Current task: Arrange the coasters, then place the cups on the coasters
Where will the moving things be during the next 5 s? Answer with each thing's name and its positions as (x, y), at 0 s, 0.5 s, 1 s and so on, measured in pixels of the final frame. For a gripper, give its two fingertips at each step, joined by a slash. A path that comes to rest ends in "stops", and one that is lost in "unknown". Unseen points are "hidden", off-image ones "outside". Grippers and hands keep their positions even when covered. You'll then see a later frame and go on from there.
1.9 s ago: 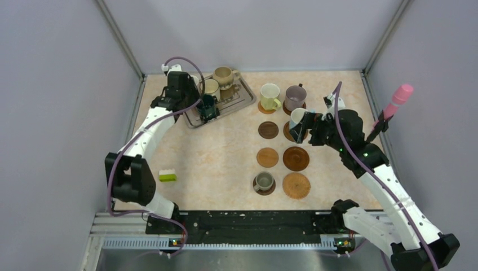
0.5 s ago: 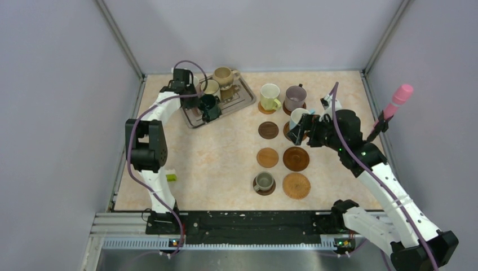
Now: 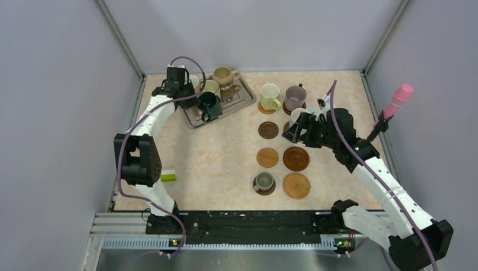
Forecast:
dark green mug: (210, 106) (237, 126) (248, 134) (258, 142) (272, 147) (290, 147) (297, 148) (296, 150) (296, 151) stops
robot's left gripper: (198, 104)/(198, 104) (226, 121)/(226, 121) (247, 136)/(247, 136) (255, 136)/(255, 136) (250, 128)/(262, 131) (220, 119)/(244, 125) (190, 126)/(216, 132) (185, 131)/(210, 136) stops
robot's right gripper: (284, 134)/(300, 137) (264, 142)/(279, 145) (263, 135)/(275, 140) (272, 142)/(273, 142) (284, 142)/(285, 142) (309, 143)/(309, 143) (311, 143)/(311, 143) (310, 147)/(310, 147) (309, 148)/(310, 148) (310, 148)/(310, 148) (306, 147)/(314, 147)

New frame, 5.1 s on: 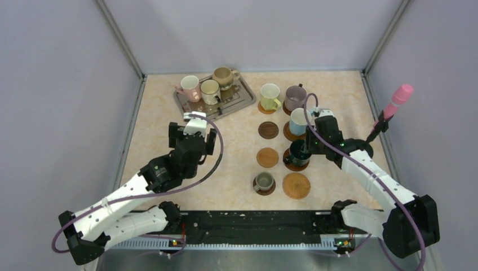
cream mug with black handle: (211, 92) (211, 92) (211, 92) (211, 92) (212, 92) (218, 95) (233, 103) (249, 111) (261, 119) (267, 123) (267, 122)
robot's left gripper: (181, 131)/(207, 135) (184, 108)/(206, 104) (197, 98)/(206, 90) (200, 95)/(206, 86) (202, 97)/(208, 90) (205, 97)/(207, 96) (203, 97)/(204, 96) (233, 103)/(234, 103) (253, 112)/(254, 112) (259, 115)/(260, 115) (261, 114)/(262, 114)
robot's right gripper: (306, 145)/(314, 146) (296, 132)/(310, 132) (291, 136)/(304, 136) (289, 138)/(302, 138) (288, 136)/(301, 137) (288, 136)/(301, 137) (287, 135)/(300, 136) (290, 138)/(309, 139) (294, 141)/(313, 141) stops

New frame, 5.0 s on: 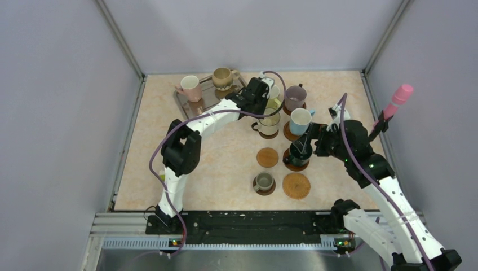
robot's left gripper: (261, 114)/(262, 114) (260, 115)/(261, 116) (260, 117)/(261, 117) (260, 117)/(261, 117) (262, 113)/(263, 113) (262, 116)/(263, 116) (258, 114)/(266, 116) (242, 84)/(253, 86) (211, 78)/(220, 75) (210, 77)/(219, 73) (213, 81)/(219, 78)

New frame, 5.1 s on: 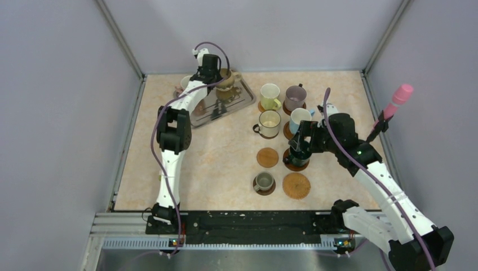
round tan mug: (226, 80) (227, 87) (224, 95) (219, 103) (217, 123) (216, 140) (216, 156) (216, 153) (219, 150) (239, 134) (276, 153)
robot's left gripper: (214, 80)/(218, 78) (216, 83)/(216, 82) (213, 91)/(213, 91) (207, 94)/(207, 94) (206, 118)/(207, 118) (207, 142)/(208, 142) (204, 138)/(204, 138) (186, 129)/(186, 129) (172, 130)/(183, 129) (167, 136)/(191, 134) (169, 138)/(193, 137)
robot's right gripper: (290, 141)/(310, 141) (291, 141)/(310, 141) (291, 140)/(310, 141) (290, 140)/(308, 142) (267, 133)/(284, 135) (232, 137)/(247, 137) (222, 149)/(237, 148) (217, 151)/(229, 149) (228, 149)/(228, 149) (244, 127)/(244, 127) (290, 150)/(290, 150)

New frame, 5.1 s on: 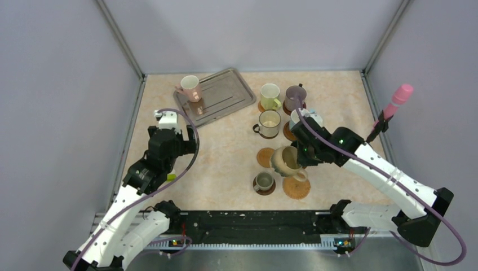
round tan mug: (288, 162) (296, 176) (300, 183) stops
robot's right gripper: (300, 160)/(301, 160) (314, 181)/(314, 181) (313, 184)/(314, 184) (314, 184)/(315, 184) (314, 184)/(315, 184) (314, 184)/(315, 184) (312, 183)/(316, 184) (313, 183)/(315, 183) (312, 183)/(315, 183) (309, 182)/(316, 183) (296, 165)/(317, 165)

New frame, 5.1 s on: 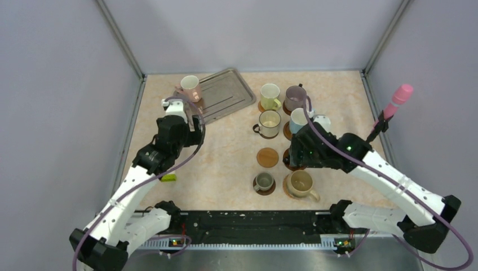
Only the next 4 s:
pink mug: (190, 88) (190, 88) (190, 88) (191, 89) (194, 95) (216, 102) (239, 130) (252, 140) (262, 144)
robot's left gripper: (177, 133)/(199, 131) (173, 101)/(186, 91) (174, 89)/(182, 80) (182, 92)/(186, 87) (185, 96)/(185, 95) (203, 96)/(204, 96) (233, 128)/(234, 128) (255, 133)/(255, 134) (263, 134)/(263, 135)
robot's right gripper: (293, 160)/(318, 161) (282, 155)/(305, 150) (282, 155)/(304, 150) (281, 155)/(303, 150) (281, 156)/(303, 151) (288, 156)/(310, 152) (291, 157)/(314, 153) stops

